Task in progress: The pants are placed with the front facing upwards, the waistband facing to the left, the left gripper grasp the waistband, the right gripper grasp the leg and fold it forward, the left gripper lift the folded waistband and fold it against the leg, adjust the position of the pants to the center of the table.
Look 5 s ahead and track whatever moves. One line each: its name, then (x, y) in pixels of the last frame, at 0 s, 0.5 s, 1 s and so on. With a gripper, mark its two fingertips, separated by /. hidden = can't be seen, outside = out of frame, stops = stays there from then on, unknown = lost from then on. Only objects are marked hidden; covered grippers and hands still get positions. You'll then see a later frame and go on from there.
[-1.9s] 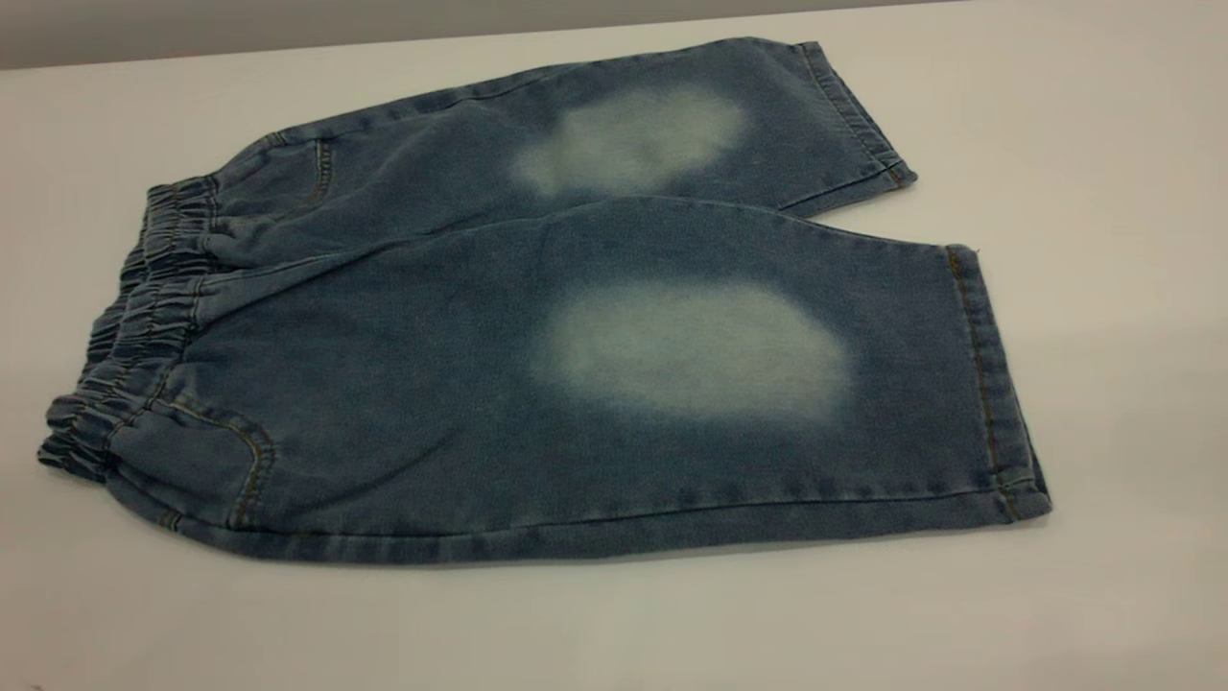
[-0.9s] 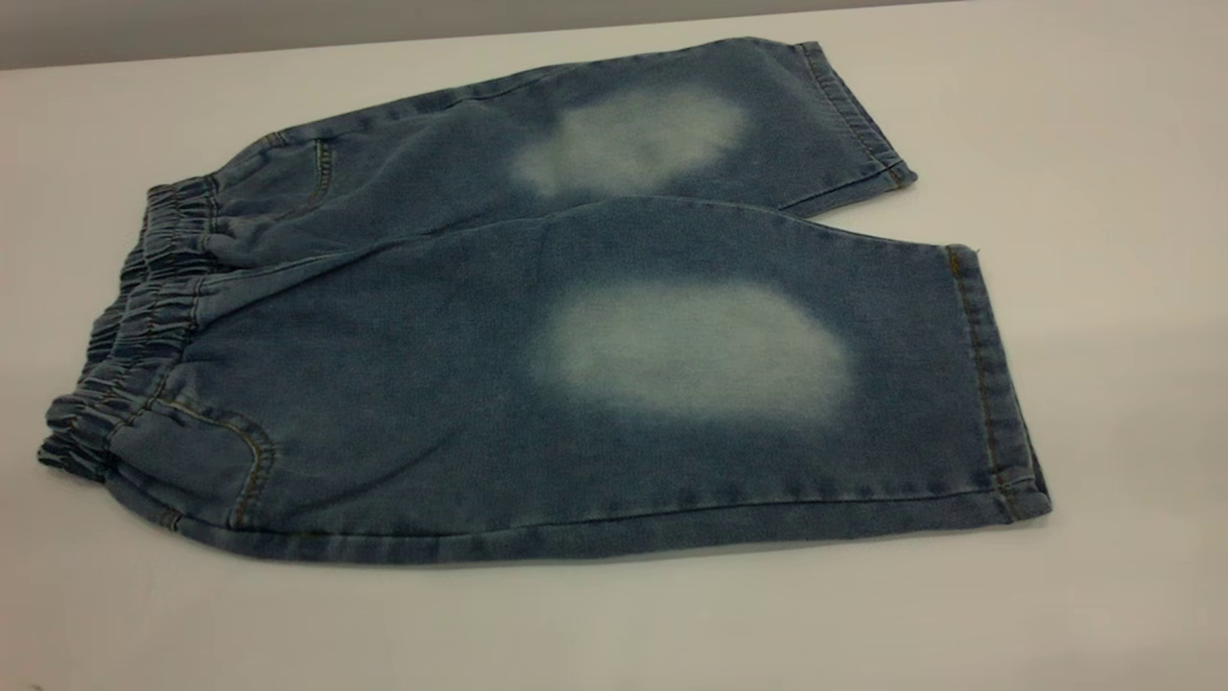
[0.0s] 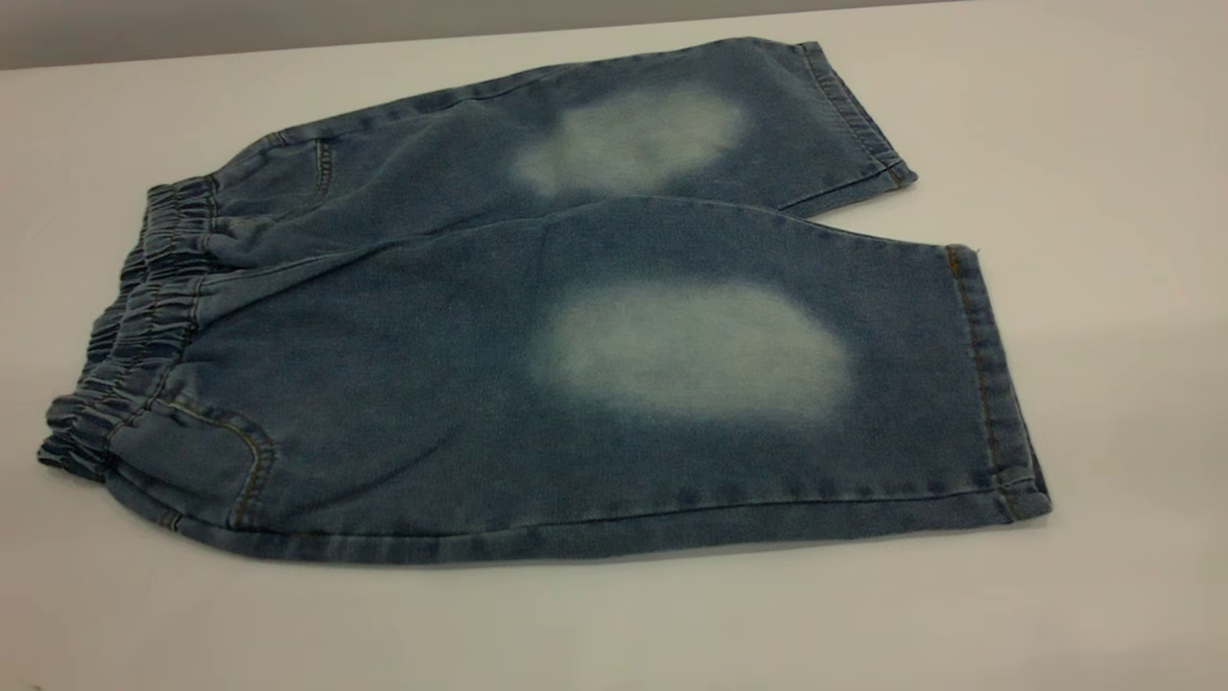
right gripper: outside outside outside outside outside outside outside (1045, 387)/(1174, 442) (1022, 429)/(1150, 483) (1003, 442)/(1127, 495) (992, 449)/(1113, 503)

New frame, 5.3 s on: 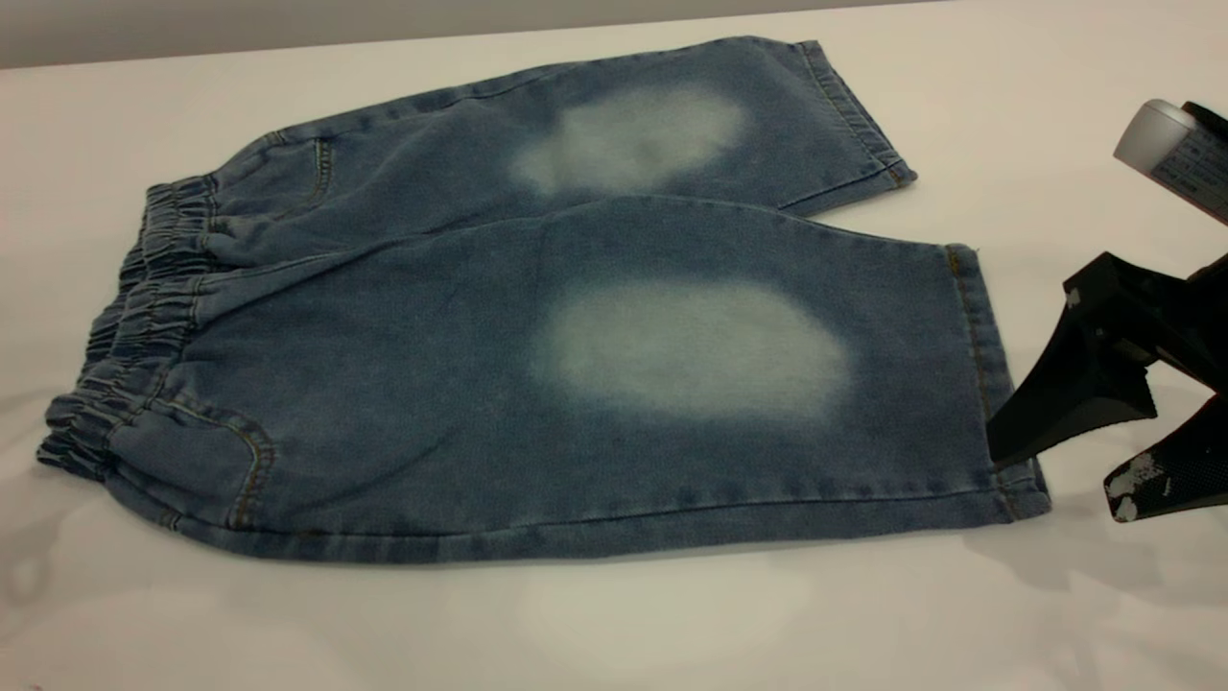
left gripper: outside (67, 418)/(0, 472) (87, 422)/(10, 471) (108, 421)/(22, 467) (118, 411)/(37, 457) (120, 415)/(60, 456) (113, 421)/(84, 454) (102, 391)/(81, 414) (102, 368)/(82, 392) (104, 356)/(85, 381) (107, 351)/(88, 375)
right gripper: (992, 449)/(1113, 503) (992, 448)/(1111, 503) (992, 447)/(1111, 502) (991, 447)/(1110, 501) (988, 446)/(1107, 499) (985, 444)/(1103, 498) (983, 441)/(1100, 498) (984, 442)/(1105, 508) (972, 464)/(1087, 529) (958, 476)/(1069, 542) (942, 482)/(1051, 550)

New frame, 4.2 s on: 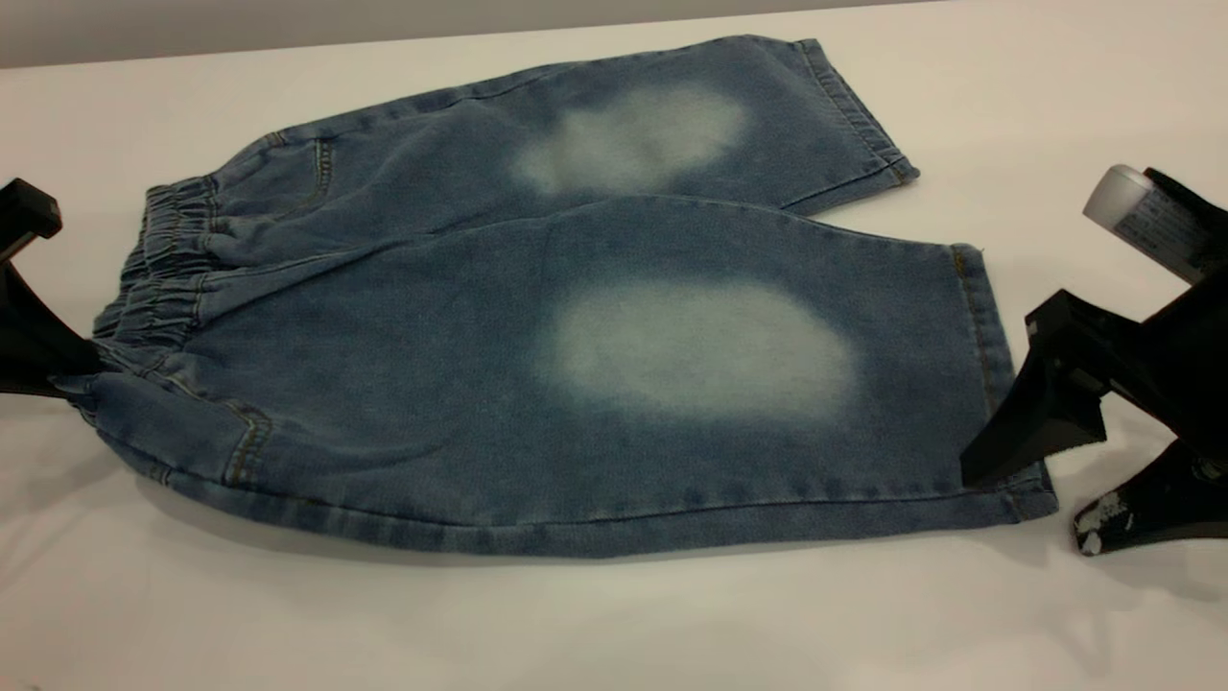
blue denim pants: (556, 313) (558, 313) (559, 313) (560, 313) (559, 311) (560, 310) (563, 312) (560, 358) (552, 400) (524, 342) (496, 258)
left gripper: (102, 359)/(83, 384) (105, 354)/(86, 378) (109, 349)/(89, 373) (111, 345)/(92, 369) (113, 347)/(94, 369) (115, 347)/(95, 370) (131, 350)/(110, 372) (84, 379)/(66, 398) (26, 395)/(10, 411) (19, 307)/(4, 326) outside
right gripper: (967, 472)/(1080, 537) (951, 478)/(1062, 545) (936, 485)/(1043, 553) (928, 491)/(1032, 557) (929, 454)/(1029, 518) (965, 455)/(1019, 488) (983, 479)/(1014, 499) (1024, 496)/(1054, 521) (1058, 469)/(1090, 501) (999, 234)/(1028, 265) (936, 42)/(965, 73)

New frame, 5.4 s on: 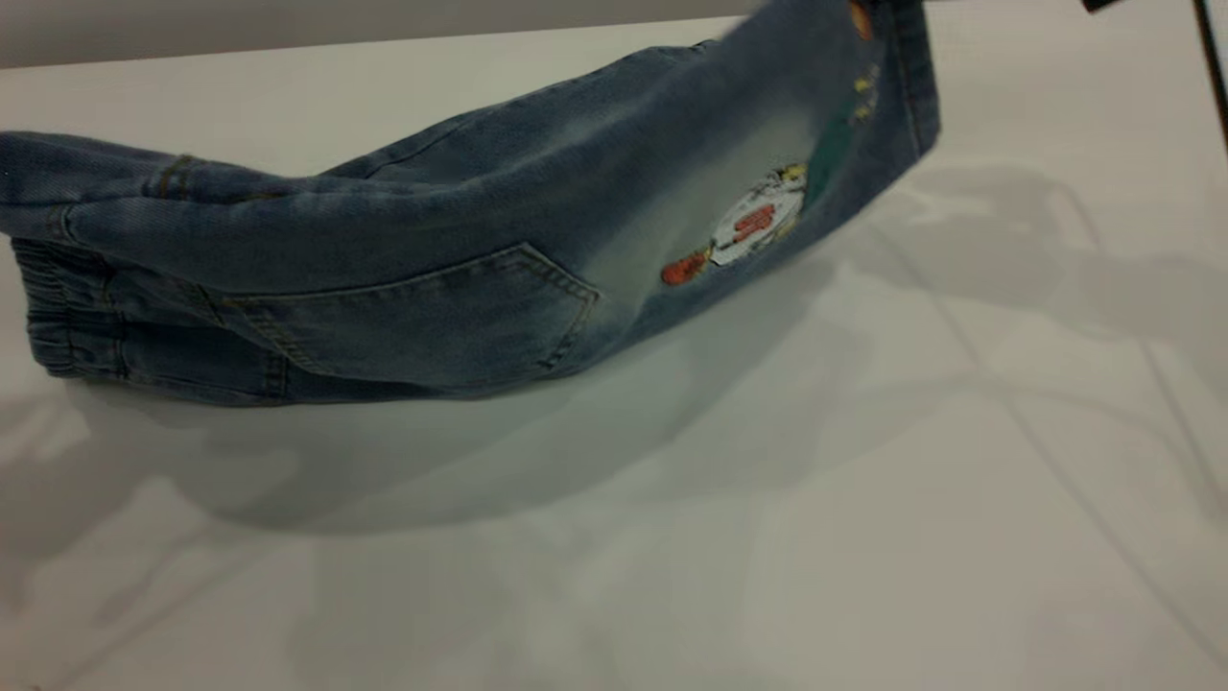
blue denim pants: (470, 240) (446, 224) (424, 215) (414, 218) (408, 244) (401, 259) stops
right gripper: outside (761, 0)/(777, 6) (716, 1)/(734, 12) (698, 10)/(715, 27) (673, 5)/(718, 29) (639, 0)/(702, 52) (616, 0)/(677, 81) (613, 5)/(675, 93) (619, 22)/(684, 110) (627, 40)/(694, 126) (630, 48)/(697, 131)

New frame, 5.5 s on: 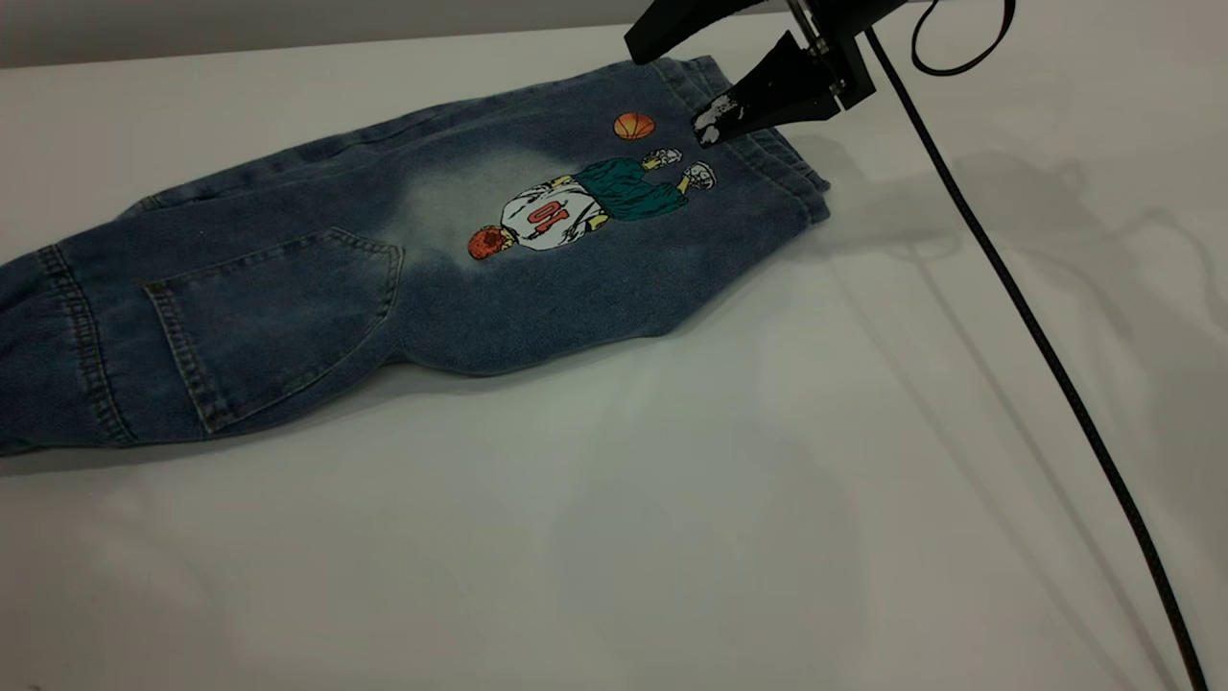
blue denim pants: (397, 259) (397, 259) (397, 259) (396, 258) (397, 257) (402, 260) (405, 261) (426, 255) (423, 246) (404, 224) (377, 209)
left gripper: outside outside outside outside (10, 313)/(0, 336) (30, 330)/(15, 351) (43, 341)/(26, 359) (78, 337)/(61, 354) (58, 301)/(41, 316) (8, 154)/(2, 171) outside
right gripper: (631, 50)/(698, 132) (629, 45)/(696, 129) (627, 41)/(694, 126) (626, 38)/(693, 125) (624, 36)/(691, 122) (622, 32)/(689, 120) (622, 31)/(689, 119) (622, 27)/(686, 117) (622, 27)/(685, 117) (522, 1)/(593, 91) (365, 160)/(460, 237)

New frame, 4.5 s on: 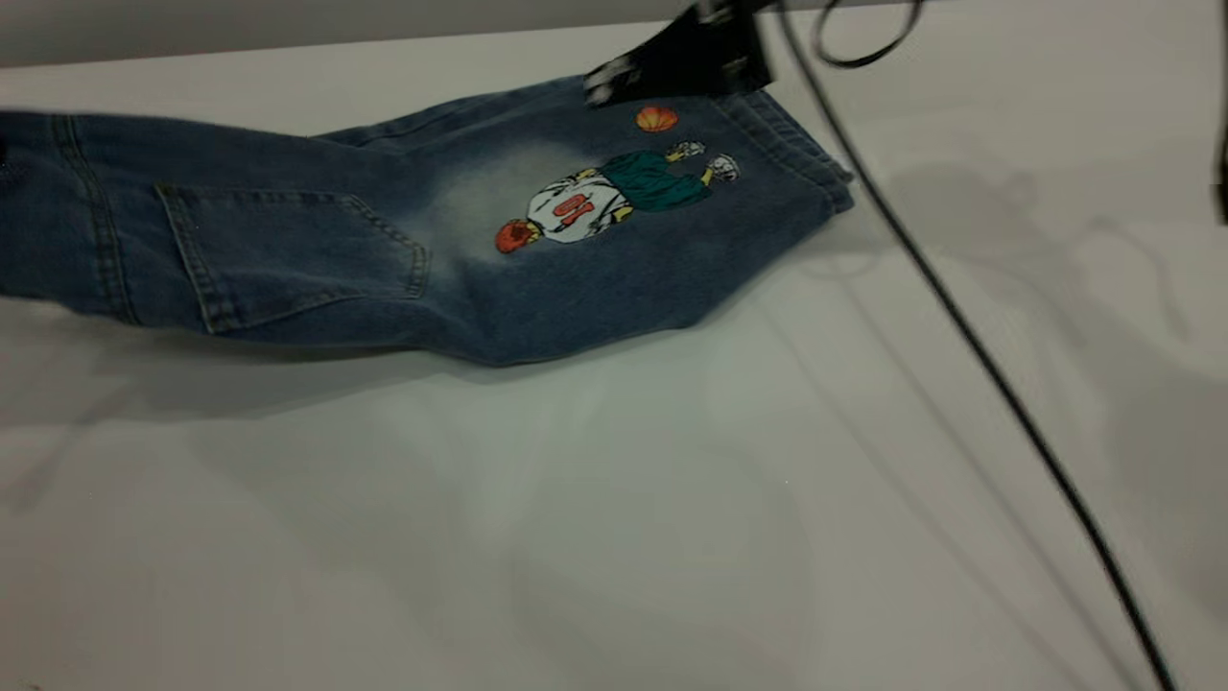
blue denim pants: (403, 223) (376, 208) (364, 202) (362, 202) (361, 201) (359, 202) (359, 205) (381, 208) (420, 214) (457, 219) (467, 221)
right gripper: (518, 0)/(589, 90) (358, 167)/(455, 244) (263, 243)/(374, 309) (217, 249)/(337, 305) (194, 231)/(314, 286) (348, 150)/(447, 207) (524, 119)/(603, 172) (542, 120)/(619, 166) (539, 59)/(613, 102) (537, 0)/(608, 40) outside

